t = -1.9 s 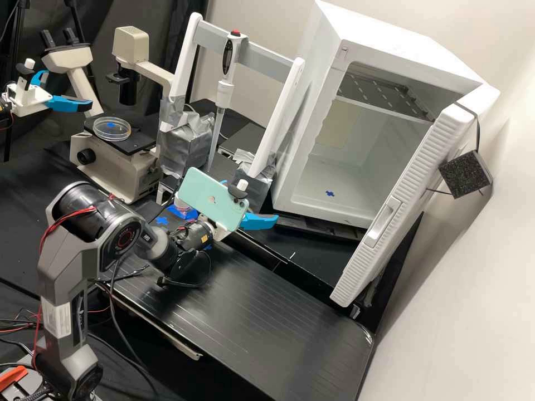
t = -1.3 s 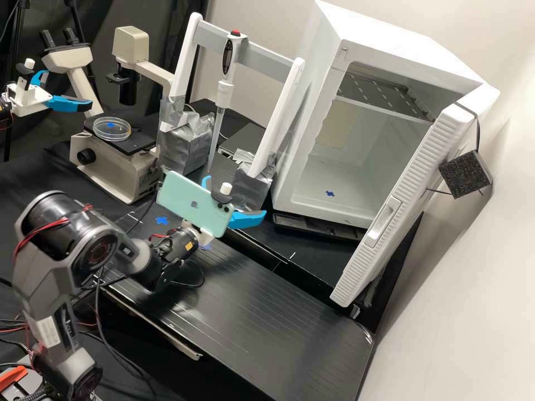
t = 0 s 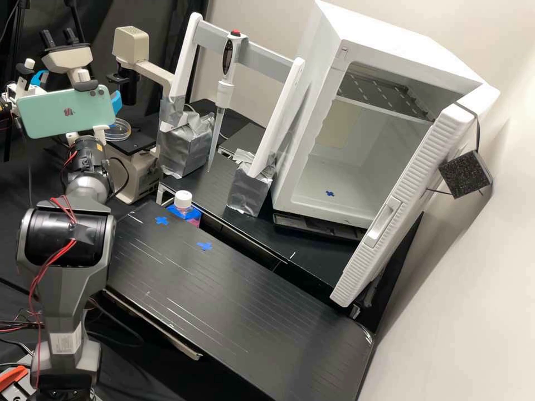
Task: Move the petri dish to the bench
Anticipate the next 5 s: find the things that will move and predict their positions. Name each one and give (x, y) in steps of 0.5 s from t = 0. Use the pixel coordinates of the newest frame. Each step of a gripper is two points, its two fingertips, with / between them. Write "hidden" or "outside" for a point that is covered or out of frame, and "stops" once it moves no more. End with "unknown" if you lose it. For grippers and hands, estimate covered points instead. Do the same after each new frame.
clear petri dish: (112, 129) hidden hidden hidden hidden (112, 129) (112, 129) (112, 129) (112, 126) (115, 129) (121, 138)
robot's right gripper: (123, 95)/(46, 101) (133, 88)/(60, 92) (143, 110)/(77, 111) (149, 117)/(85, 118) (147, 120)/(84, 127) (136, 122)/(99, 126) (136, 122)/(99, 126) (134, 121)/(98, 125) (134, 117)/(97, 121) (136, 121)/(99, 124) (134, 125)/(94, 131)

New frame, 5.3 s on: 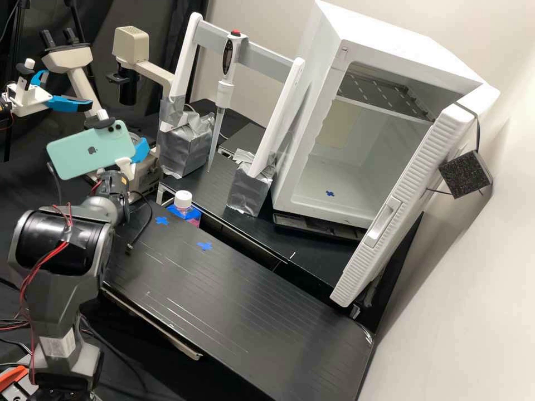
clear petri dish: (124, 144) (149, 163) (170, 183) (187, 202) (205, 221) (213, 228) (217, 232) (218, 237) (213, 236) (207, 237) (208, 241)
robot's right gripper: (144, 141)/(105, 150) (176, 166)/(137, 173) (187, 180)/(146, 188) (208, 204)/(167, 209) (227, 227)/(187, 230) (232, 239)/(191, 241) (240, 245)/(199, 246) (242, 243)/(202, 245) (232, 234)/(192, 241) (240, 232)/(169, 241) (243, 233)/(172, 239)

